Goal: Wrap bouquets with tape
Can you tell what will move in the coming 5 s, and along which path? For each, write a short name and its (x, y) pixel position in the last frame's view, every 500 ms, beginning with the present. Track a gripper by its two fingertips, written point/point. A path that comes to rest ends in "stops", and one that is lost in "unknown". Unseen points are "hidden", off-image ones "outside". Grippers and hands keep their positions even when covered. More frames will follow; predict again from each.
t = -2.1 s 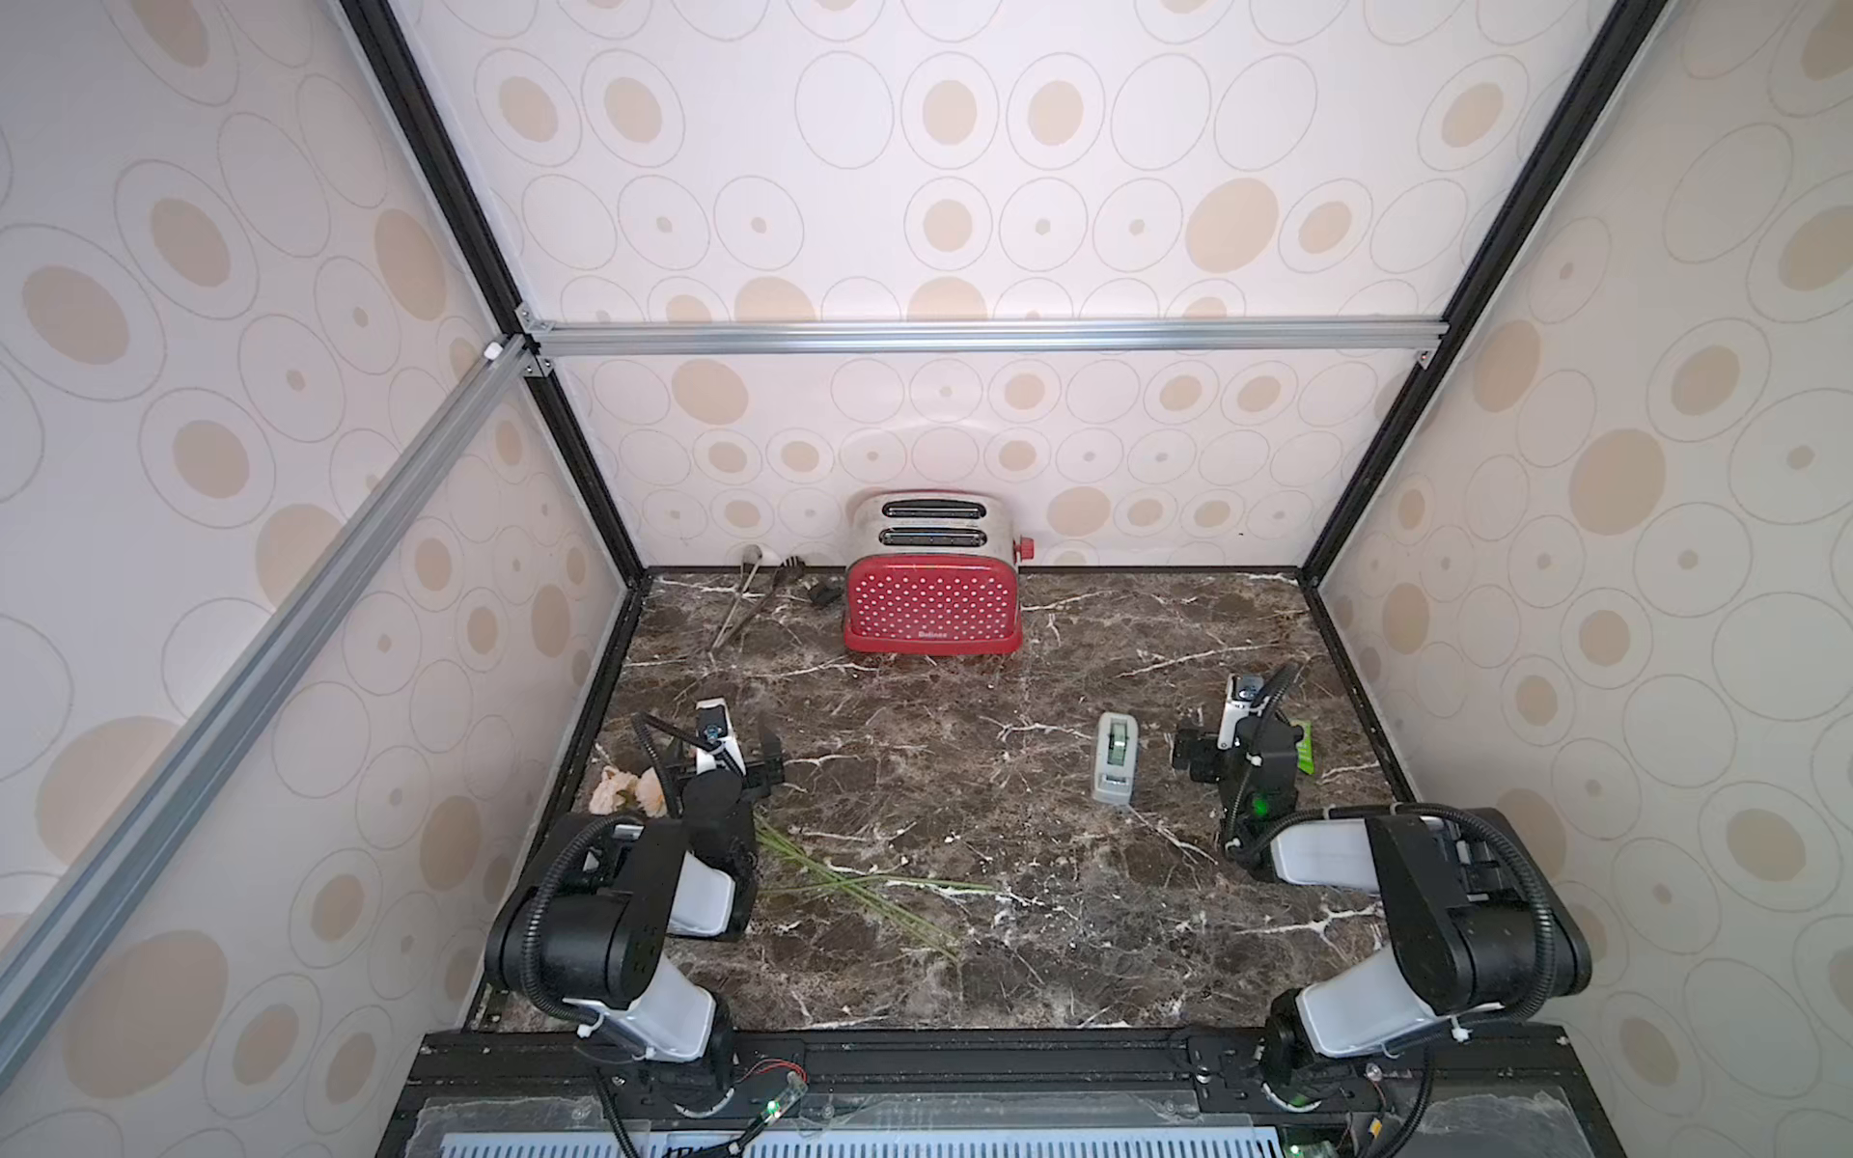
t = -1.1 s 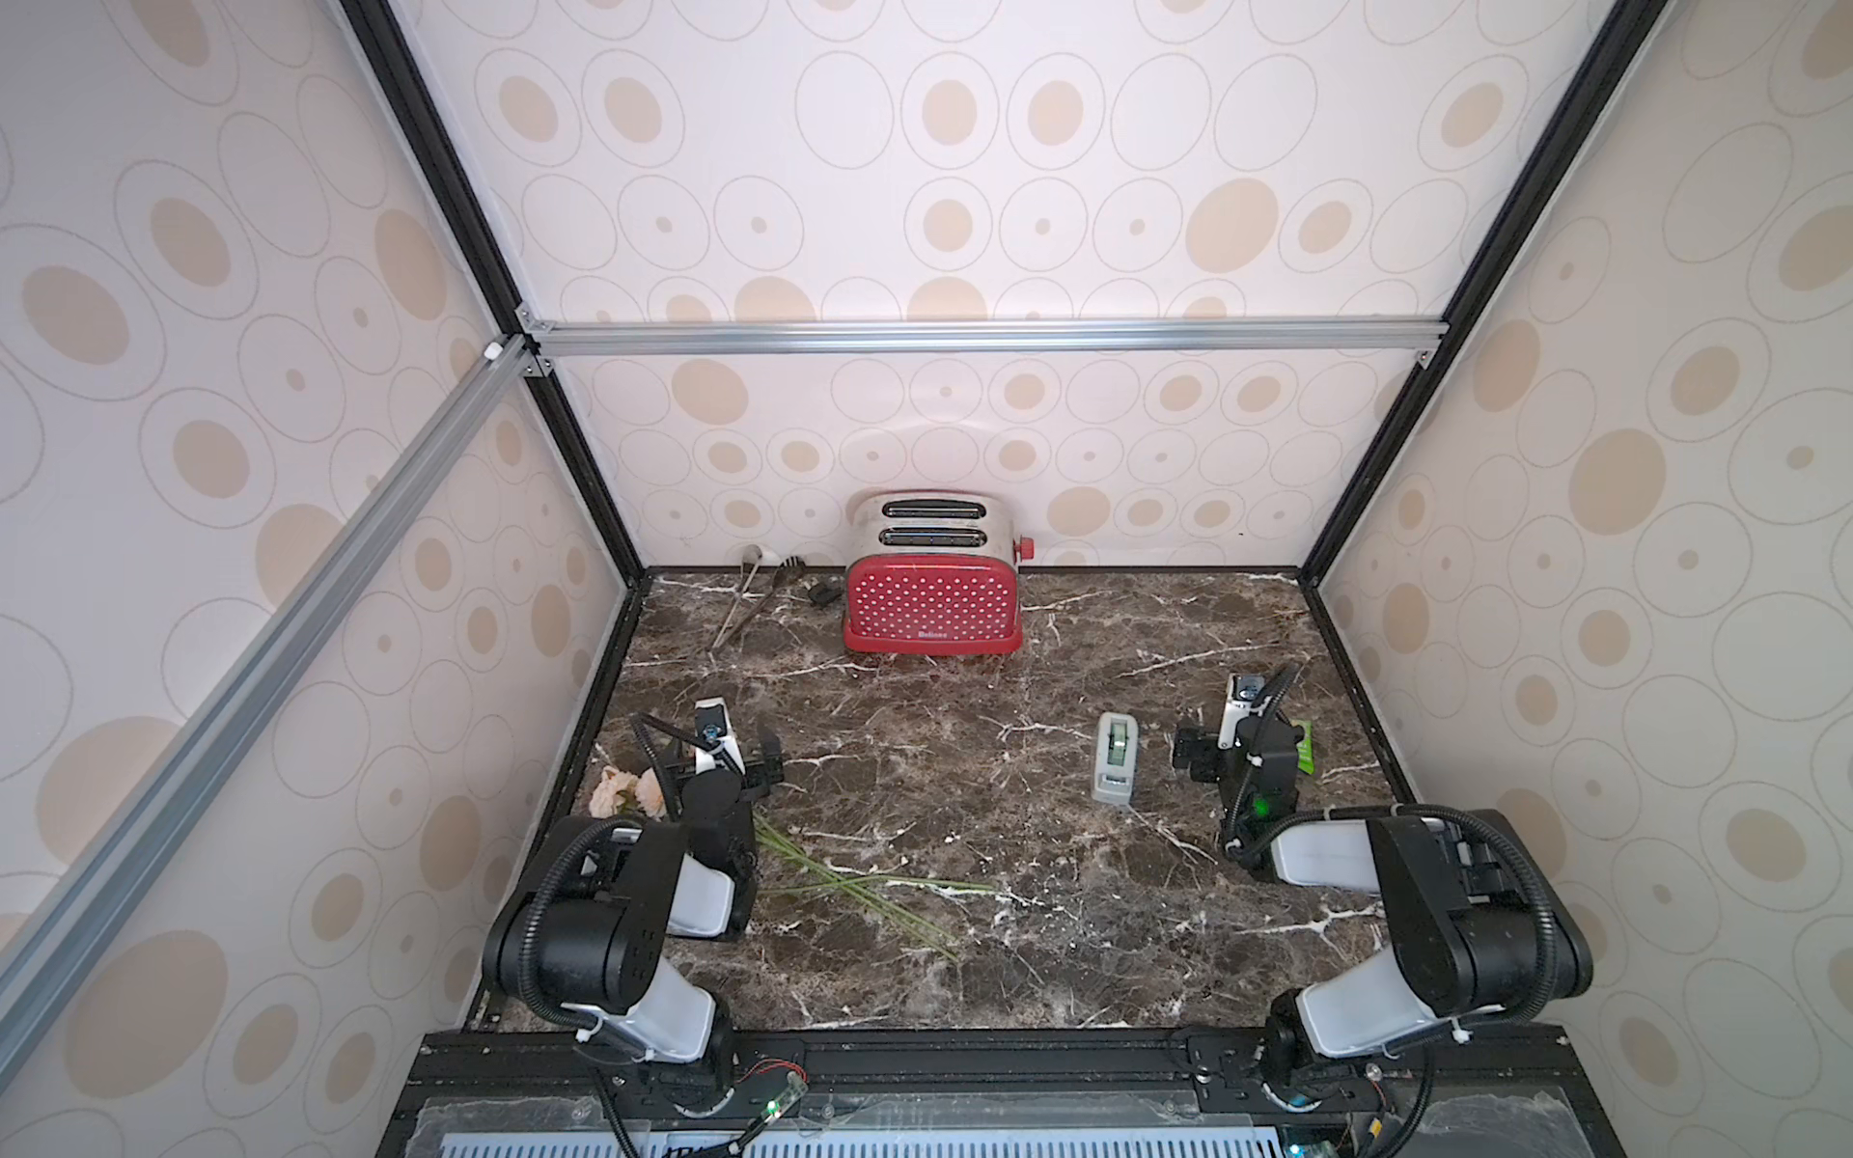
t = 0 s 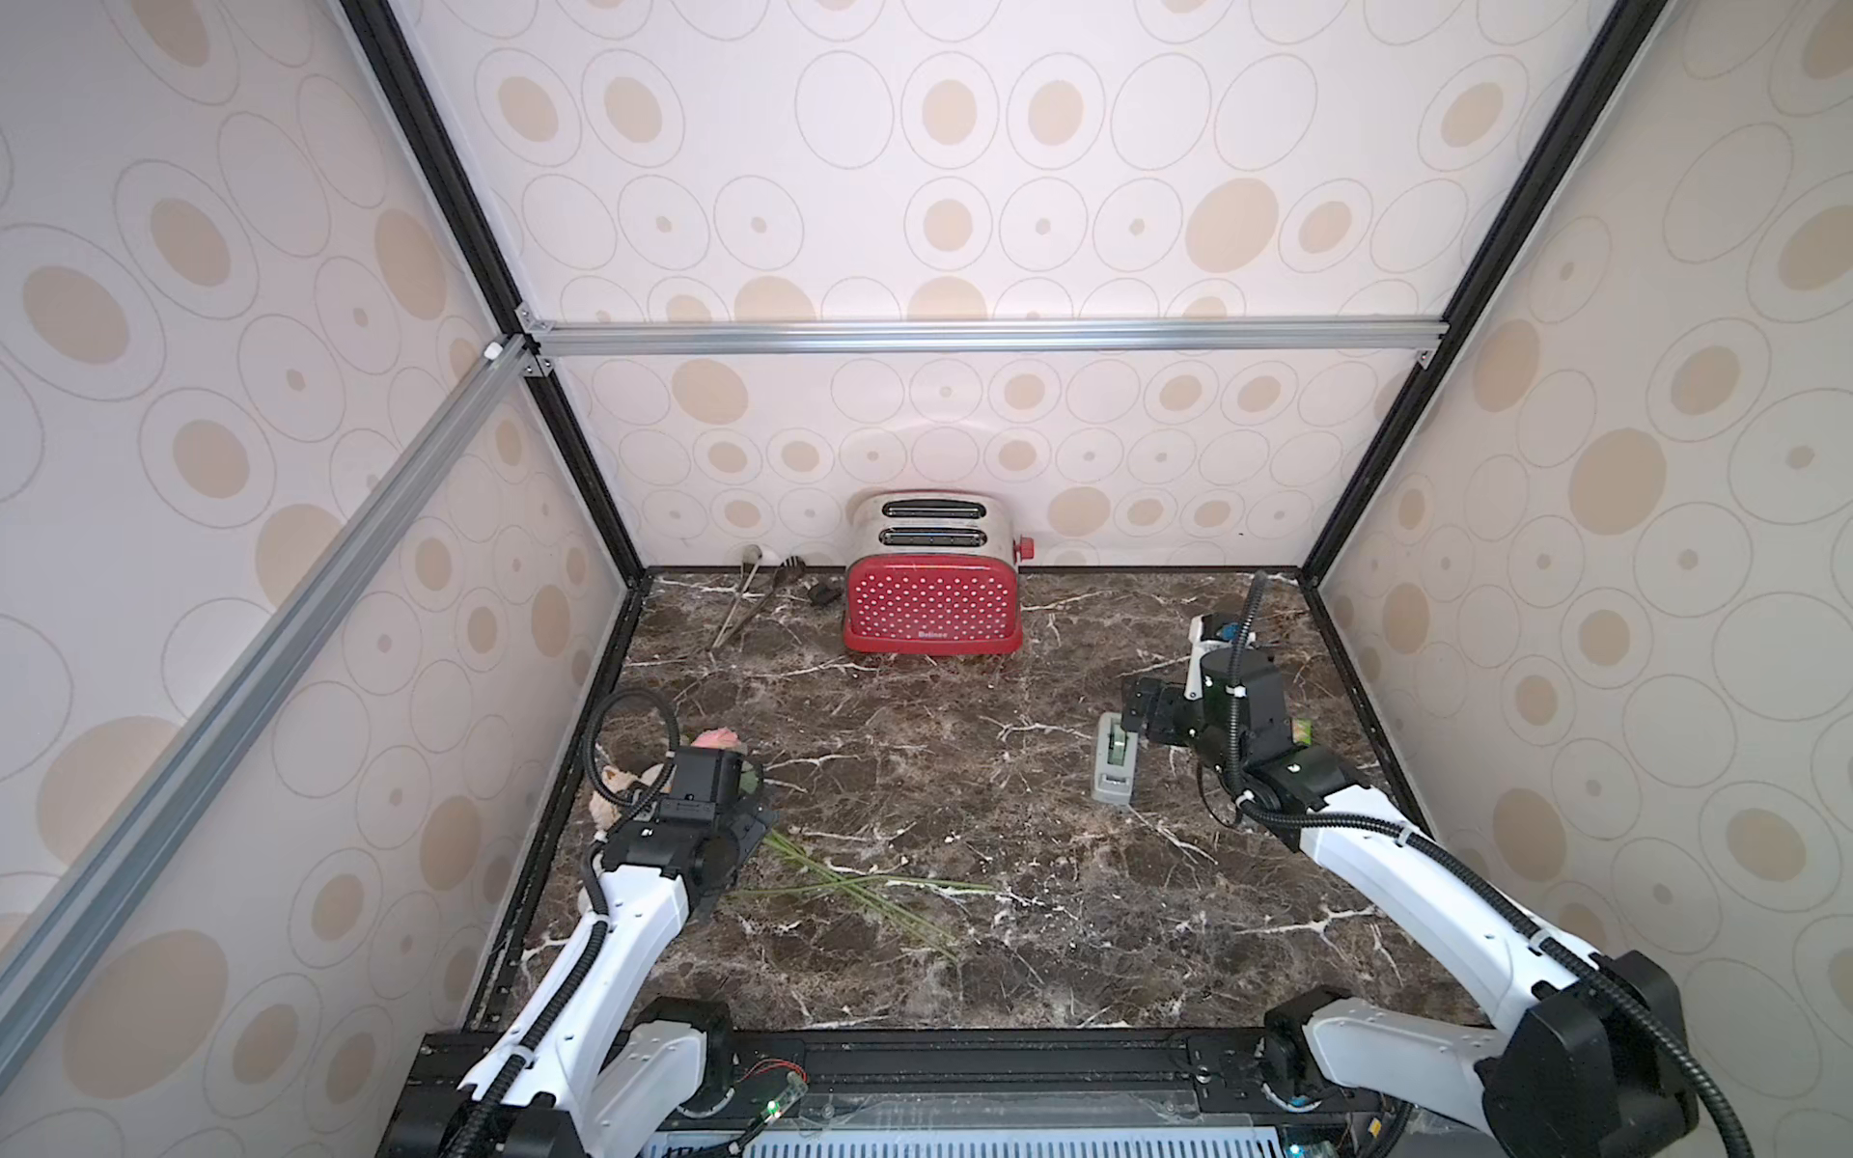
pink and cream flower bouquet: (747, 842) (747, 842) (747, 842) (750, 837) (753, 833) (755, 827) (766, 810) (771, 804) (780, 777) (797, 730) (811, 699)
robot's left gripper: (708, 879)/(752, 816) (731, 916)/(776, 850) (744, 886)/(787, 829) (758, 864)/(792, 825) (770, 876)/(807, 833) (778, 855)/(792, 841) (787, 837)/(789, 834) (782, 830)/(785, 828) (797, 790)/(798, 788) (824, 752)/(825, 750) (855, 723)/(856, 721)
robot's right gripper: (1130, 675)/(1203, 684) (1120, 675)/(1194, 681) (1116, 678)/(1190, 683) (1118, 678)/(1191, 683) (1120, 677)/(1193, 683) (1121, 678)/(1195, 684) (1123, 680)/(1198, 685) (1124, 680)/(1198, 686) (1100, 692)/(1172, 693) (1031, 705)/(1093, 694) (1022, 729)/(1083, 726)

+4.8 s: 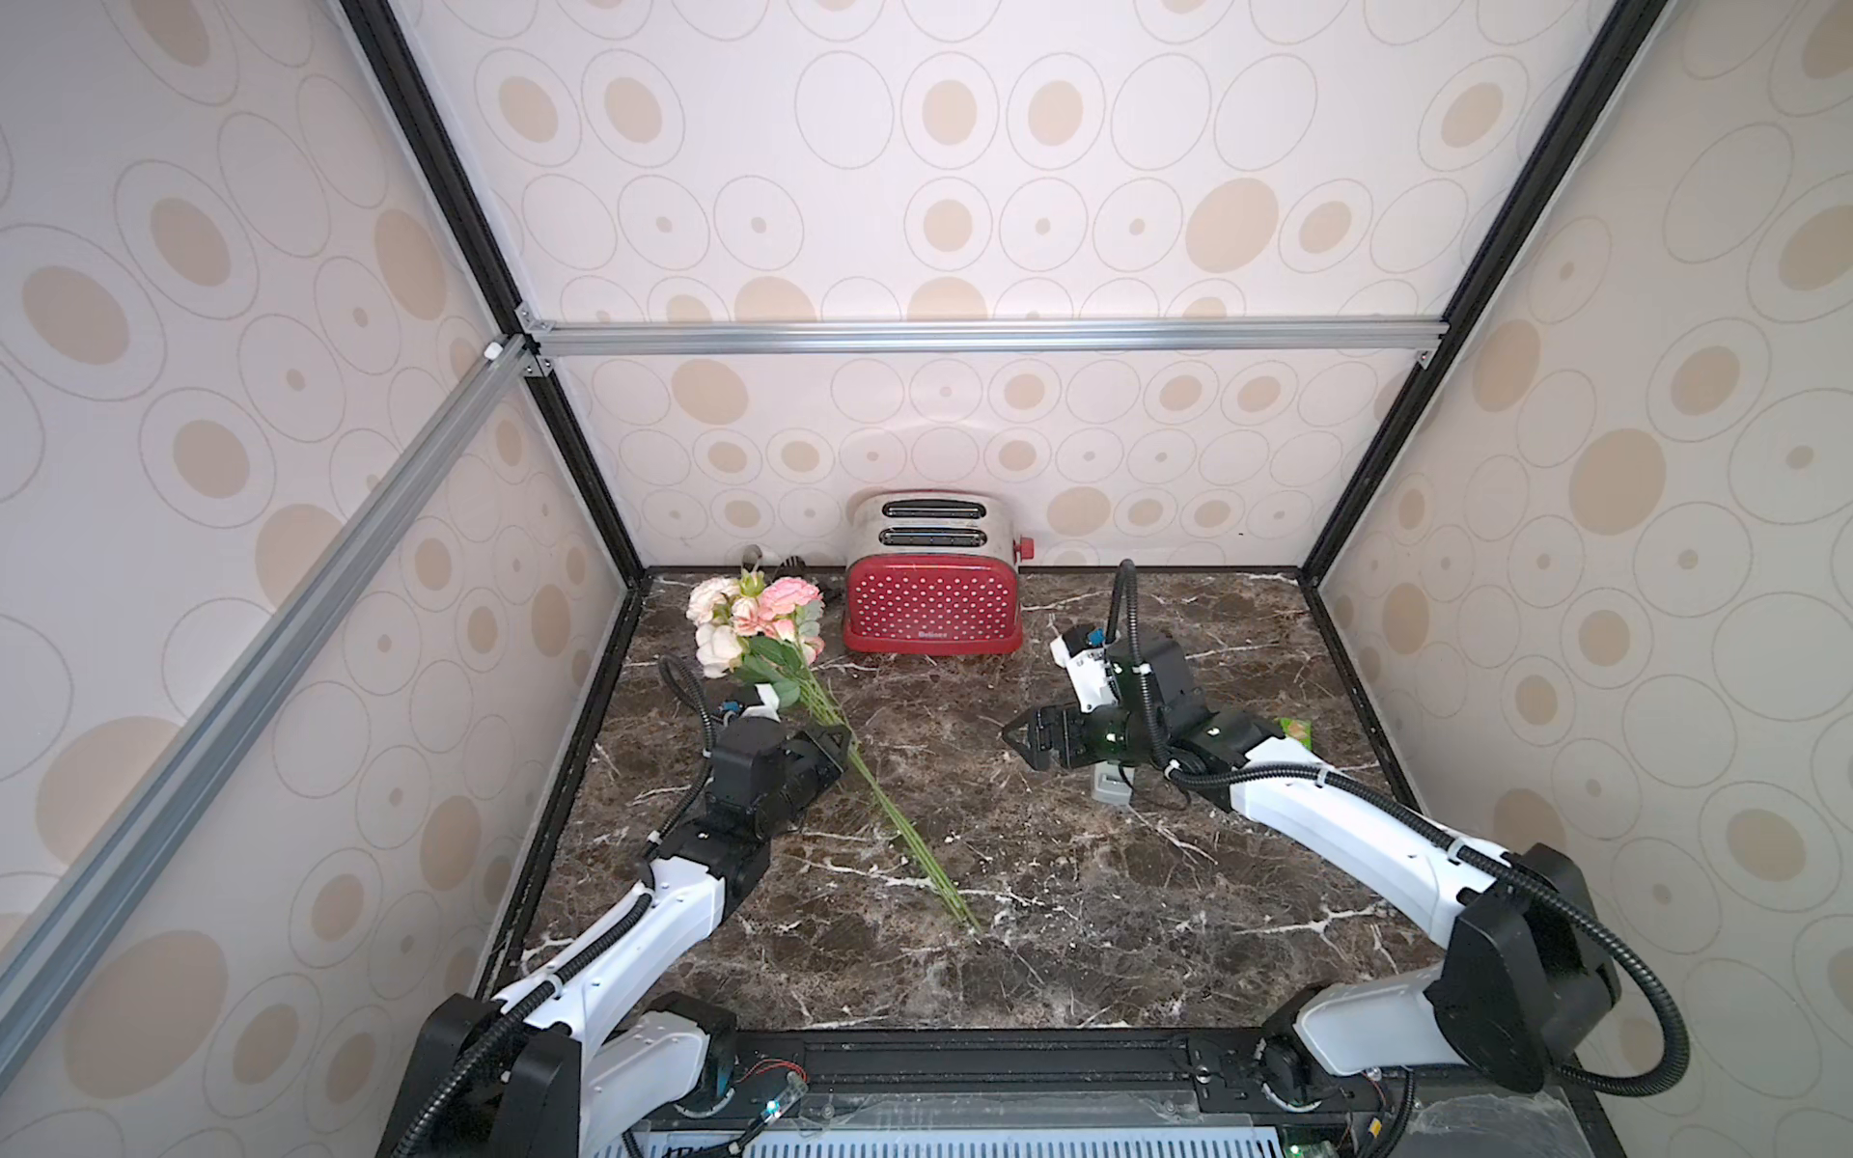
pink and cream flower bouquet: (808, 703) (815, 691) (822, 692) (843, 703) (843, 712) (851, 712) (851, 712) (851, 712) (853, 714) (866, 723) (873, 725)
grey tape dispenser: (1115, 758) (1115, 758) (1109, 758) (1092, 750) (1092, 747) (1092, 747) (1092, 747) (1092, 747) (1085, 747) (1075, 749) (1064, 753)
robot's left gripper: (846, 733)/(847, 732) (859, 720)/(860, 719) (864, 722)/(865, 721) (881, 733)/(882, 732) (883, 740)/(884, 739) (890, 740)/(891, 739) (890, 741)/(891, 740) (890, 742)/(891, 741) (891, 743)/(892, 742) (898, 749)/(899, 748) (914, 747)/(915, 746)
robot's right gripper: (1002, 727)/(1056, 715) (1088, 731)/(1154, 746) (1071, 744)/(1130, 768) (1045, 734)/(1103, 757) (1073, 742)/(1090, 759) (1077, 736)/(1089, 750) (1078, 739)/(1084, 747) (1083, 742)/(1083, 742) (1083, 725)/(1083, 725) (1076, 711)/(1076, 711) (1061, 719)/(1061, 719)

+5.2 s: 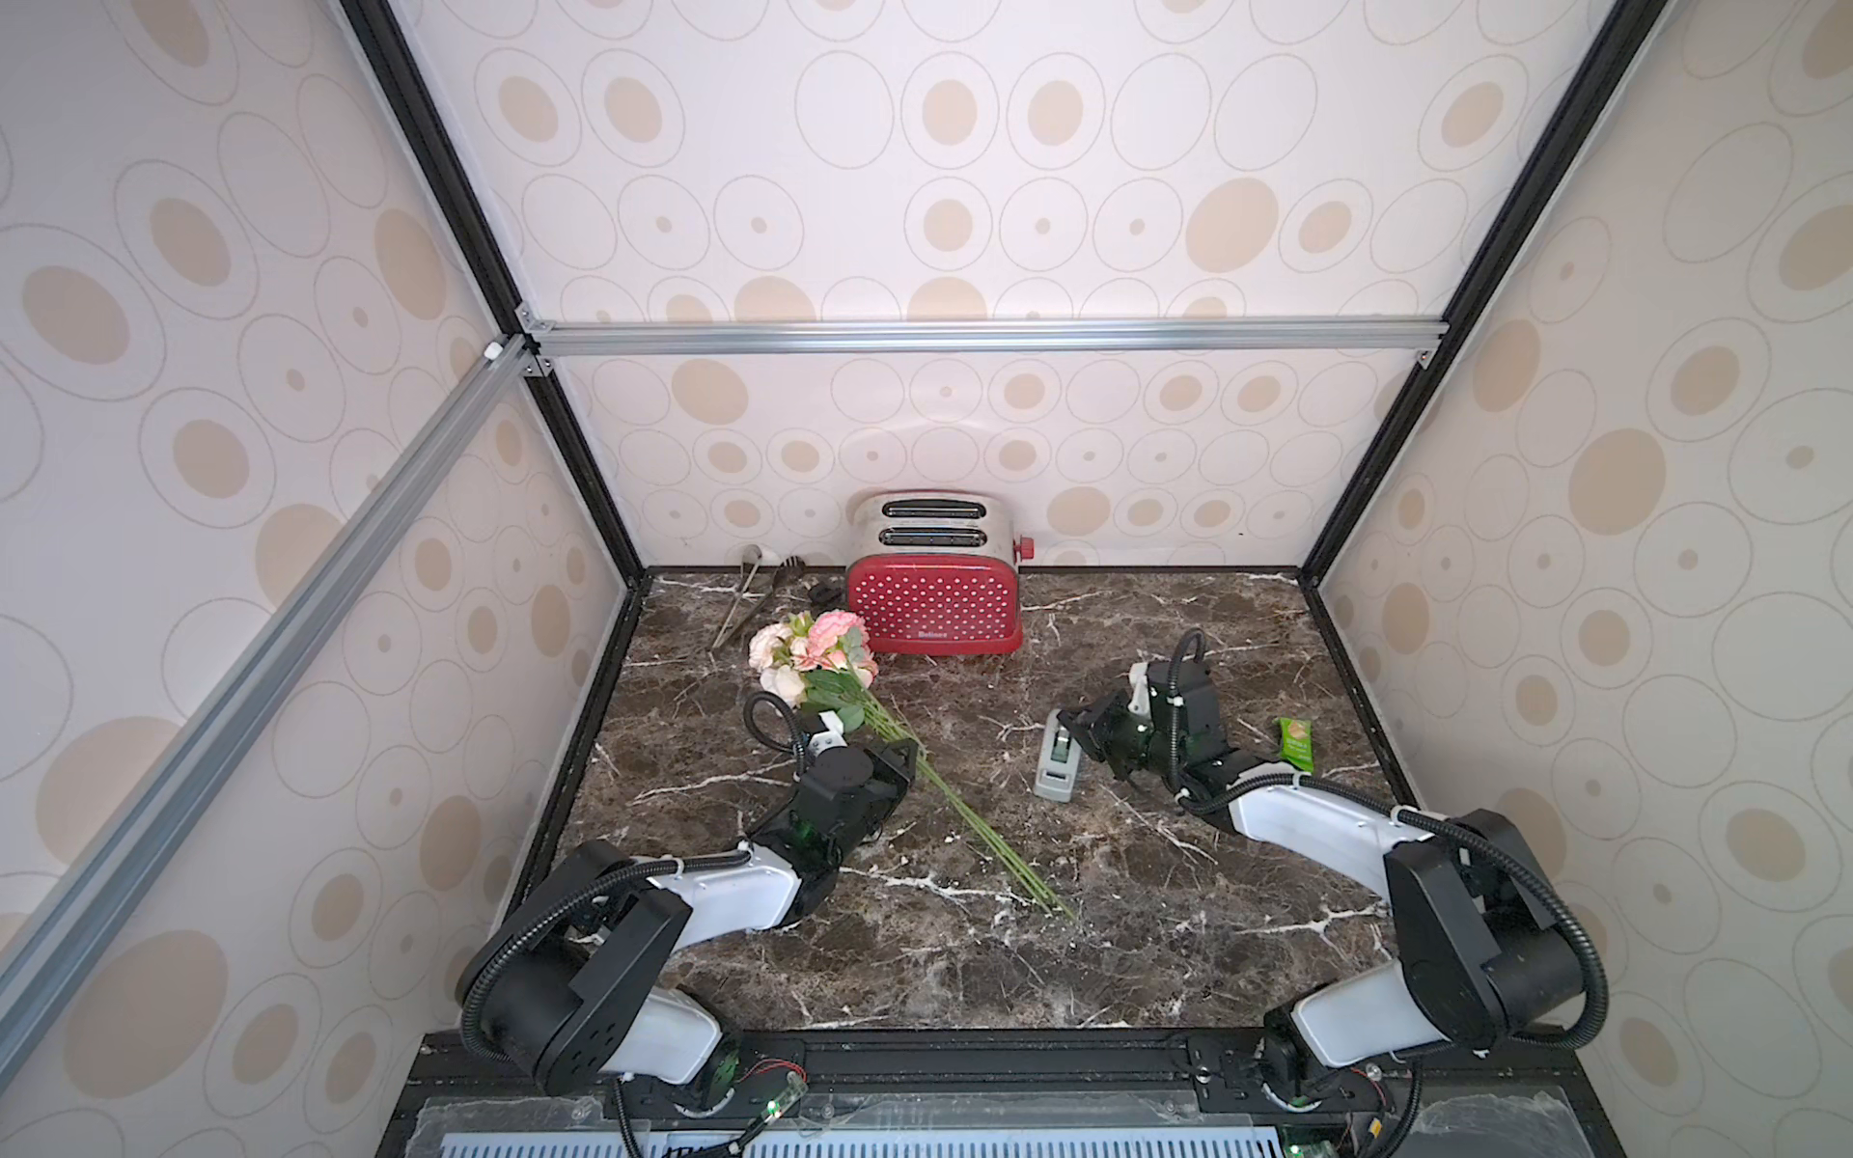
pink and cream flower bouquet: (874, 724) (891, 733) (927, 742) (947, 756) (970, 758) stops
robot's left gripper: (914, 747)/(915, 746) (923, 753)/(924, 751) (967, 762)/(968, 760) (987, 772)/(987, 771) (1009, 772)/(1010, 770) stops
robot's right gripper: (1062, 710)/(1062, 711) (1051, 729)/(1051, 729) (1044, 741)/(1044, 741) (1049, 774)/(1049, 775) (1046, 779)/(1046, 779) (1047, 787)/(1047, 787) (1048, 794)/(1051, 799) (1042, 801)/(1057, 817) (1053, 817)/(1075, 832) (1079, 789)/(1109, 778) (1063, 794)/(1085, 777)

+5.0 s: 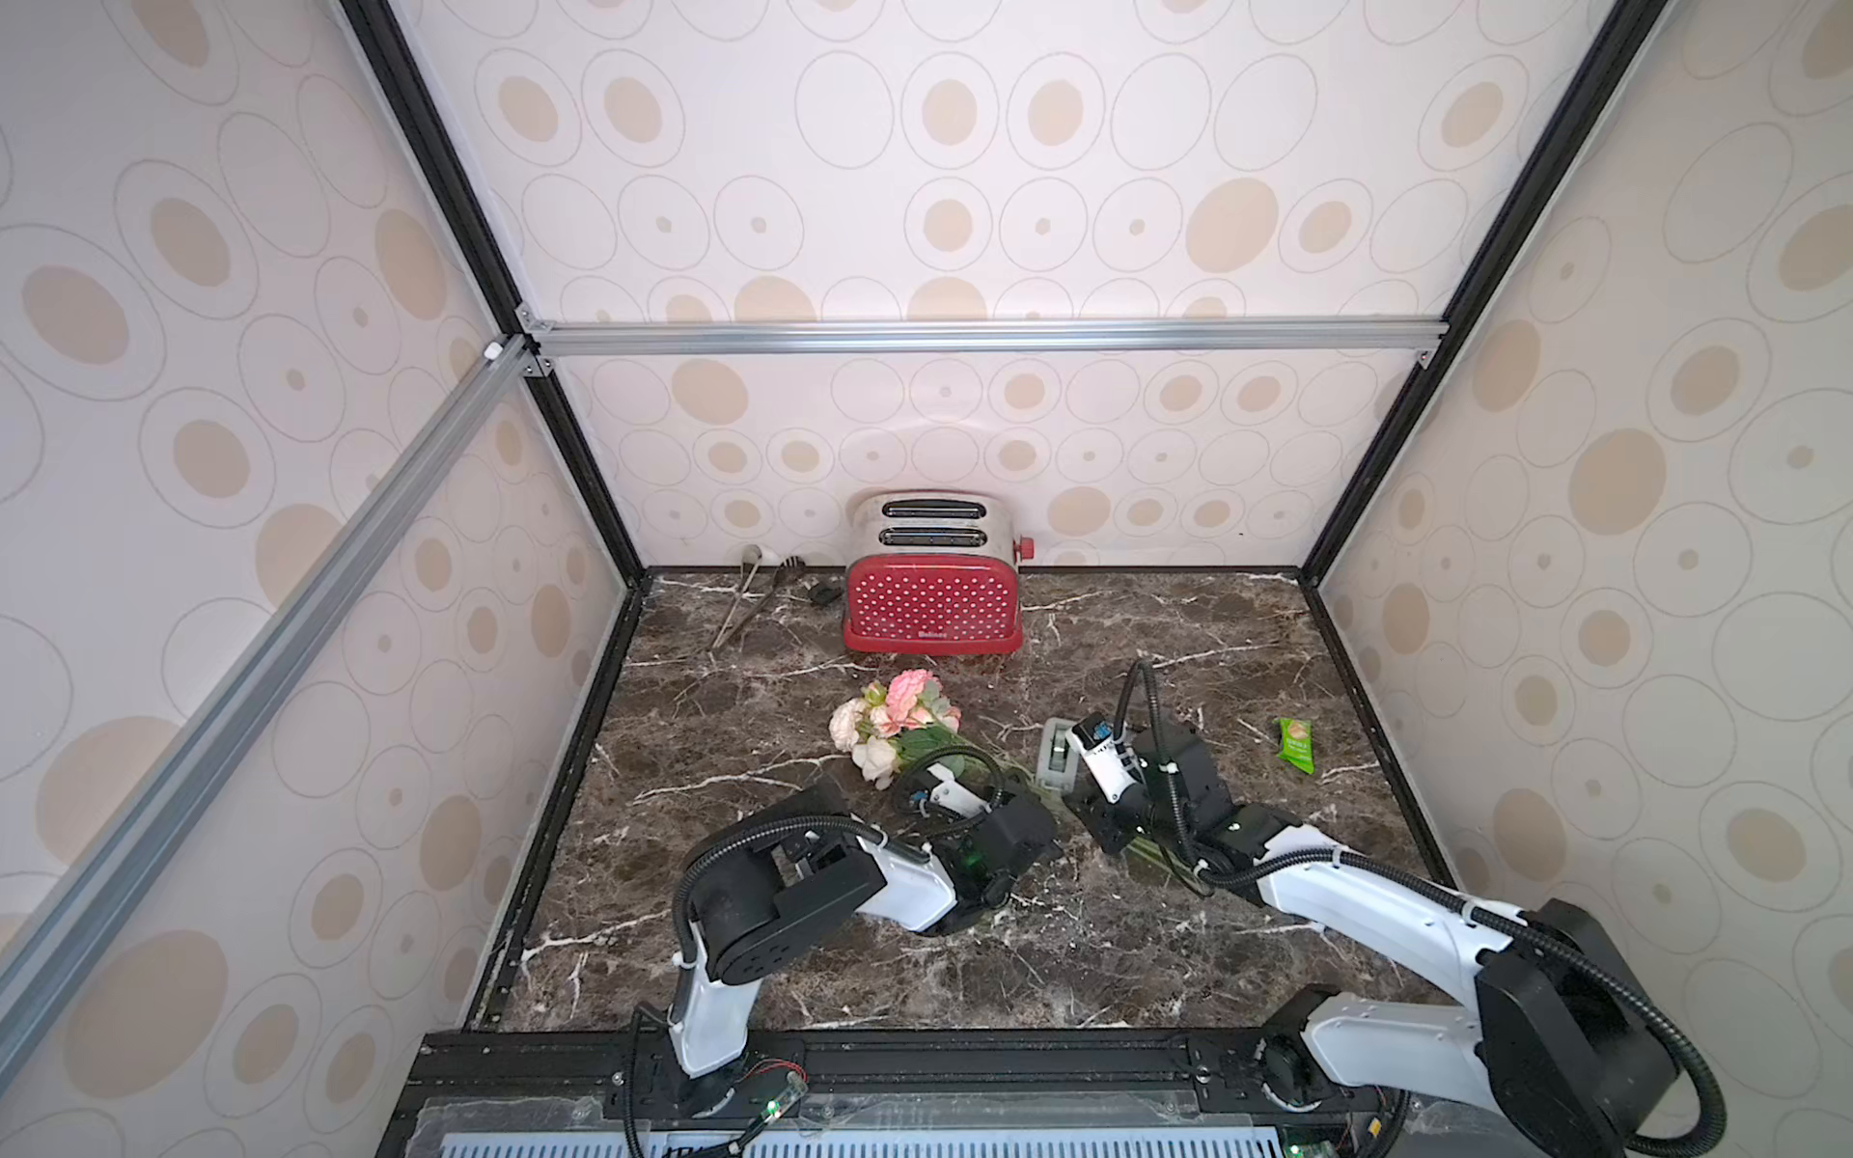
robot's right gripper: (1063, 794)/(1085, 777) (1052, 792)/(1070, 777) (1053, 799)/(1072, 784) (1056, 801)/(1073, 789) (1054, 799)/(1070, 787) (1047, 795)/(1072, 778) (1069, 768)/(1090, 767) (1067, 781)/(1086, 806) (1052, 778)/(1062, 806) stops

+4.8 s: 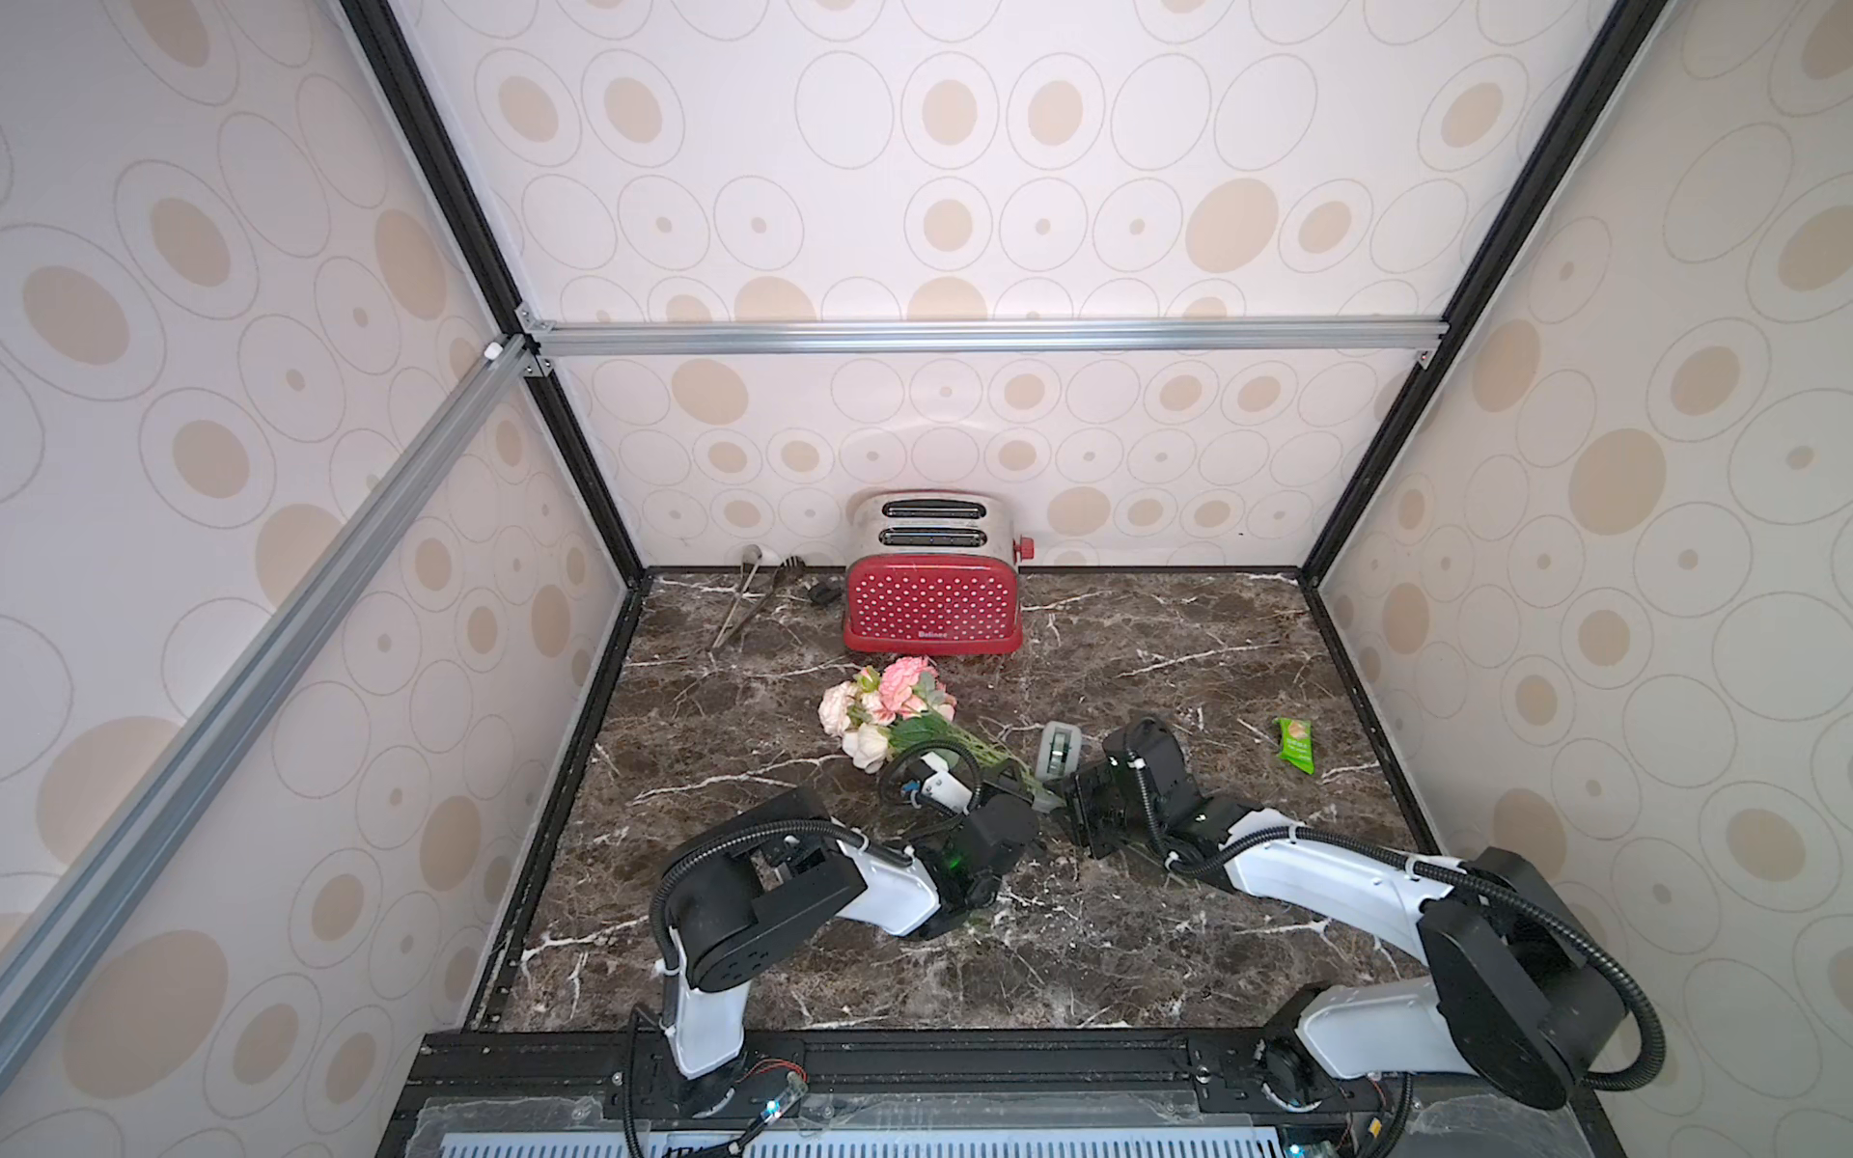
robot's left gripper: (1014, 767)/(1014, 765) (1014, 765)/(1014, 764) (1015, 763)/(1016, 762) (1010, 766)/(1011, 764) (1002, 773)/(1003, 772) (1002, 777)/(1003, 776) (1014, 780)/(1015, 779) (1016, 785)/(1017, 784) (1014, 789)/(1025, 776) (998, 791)/(1014, 774) (981, 790)/(999, 774)
robot's right gripper: (1047, 779)/(1052, 804) (1048, 775)/(1051, 795) (1045, 763)/(1049, 796) (1060, 740)/(1072, 774) (1055, 779)/(1087, 793) (1063, 827)/(1098, 822) (1056, 838)/(1081, 830) (1051, 846)/(1075, 835) (1047, 846)/(1068, 836) (1048, 815)/(1072, 805) (1054, 817)/(1079, 809)

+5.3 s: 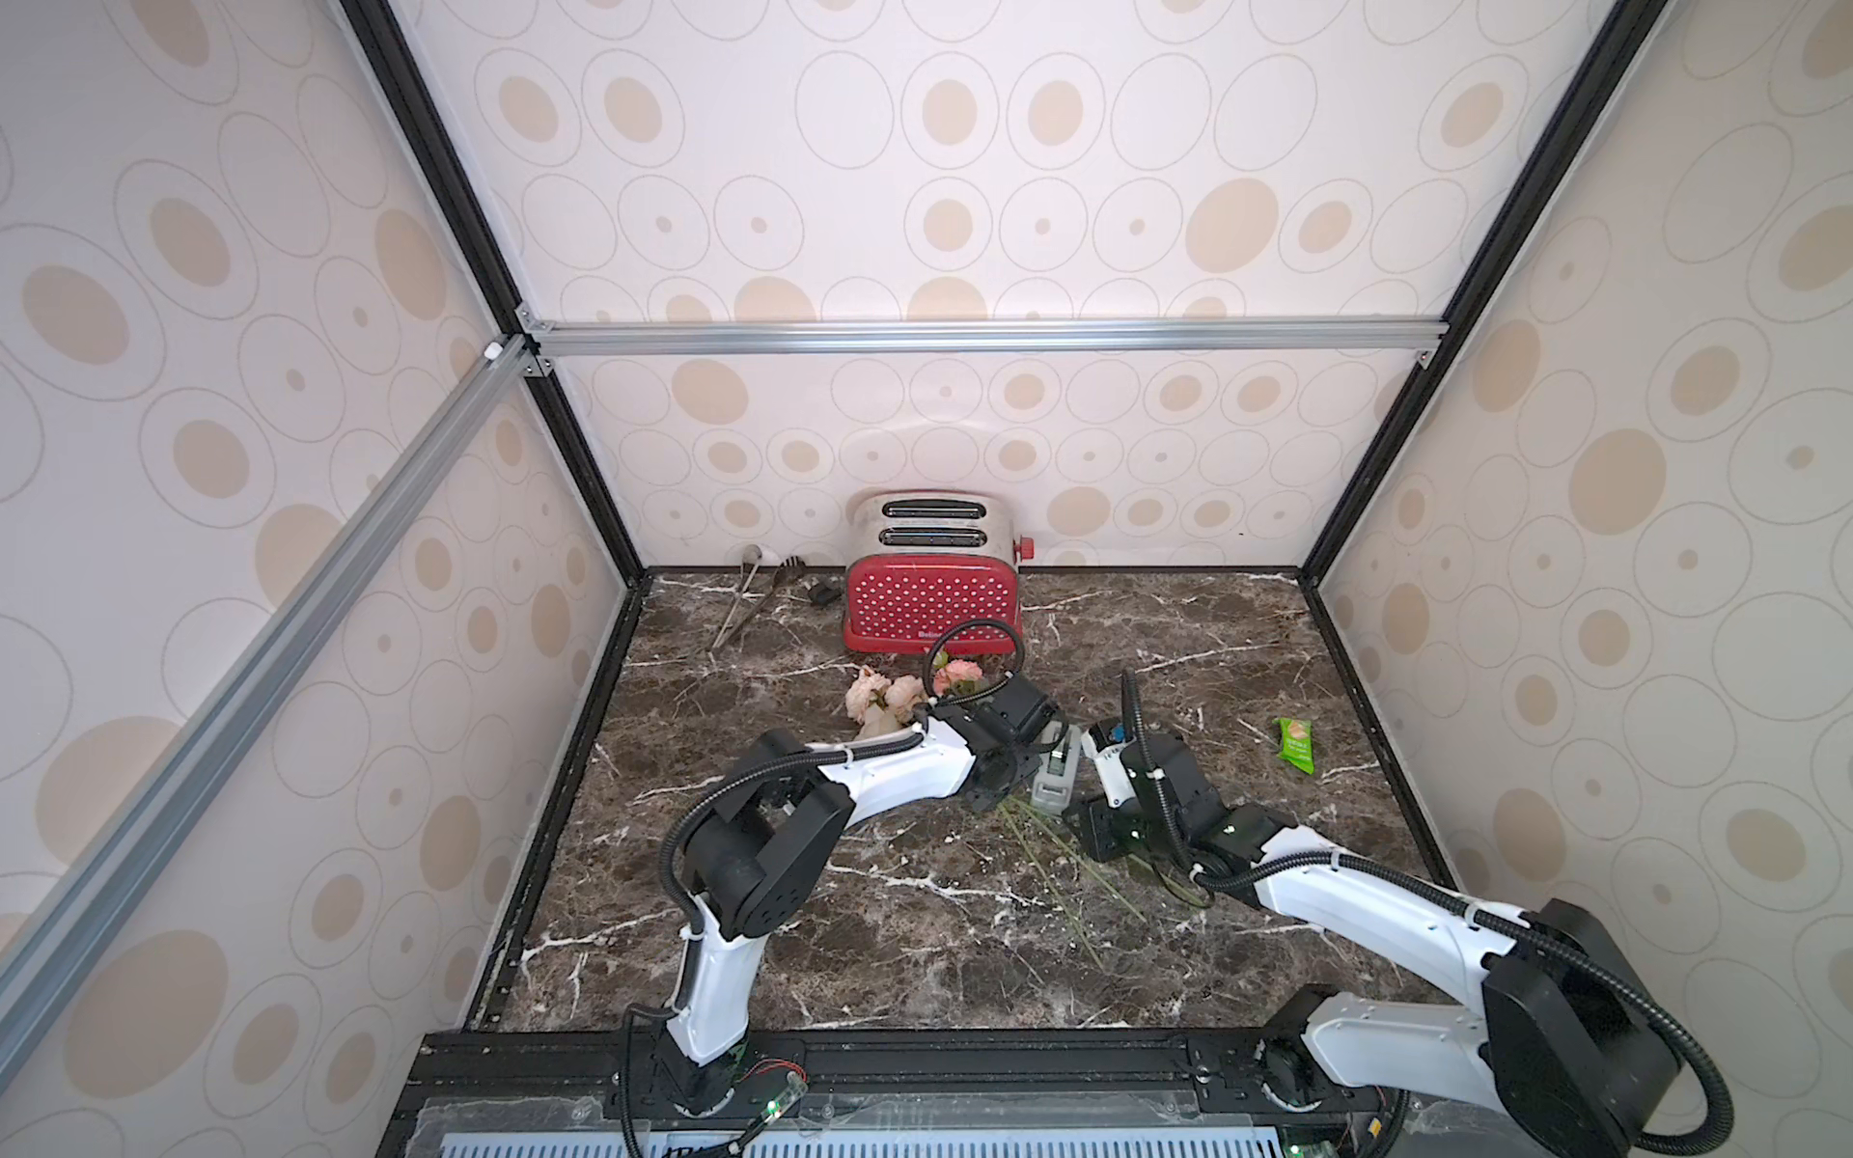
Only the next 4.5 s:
robot's left gripper: (995, 780)/(1016, 764) (979, 797)/(1005, 780) (974, 817)/(1014, 792) (969, 807)/(1011, 781) (961, 830)/(1015, 789) (966, 844)/(1017, 804) (966, 827)/(1009, 794) (974, 812)/(1002, 794) (988, 810)/(1000, 803) (994, 809)/(998, 807)
robot's right gripper: (1062, 812)/(1087, 804) (1073, 808)/(1100, 801) (1077, 798)/(1103, 792) (1081, 795)/(1109, 790) (1087, 788)/(1133, 782) (1096, 779)/(1145, 775) (1104, 781)/(1154, 778) stops

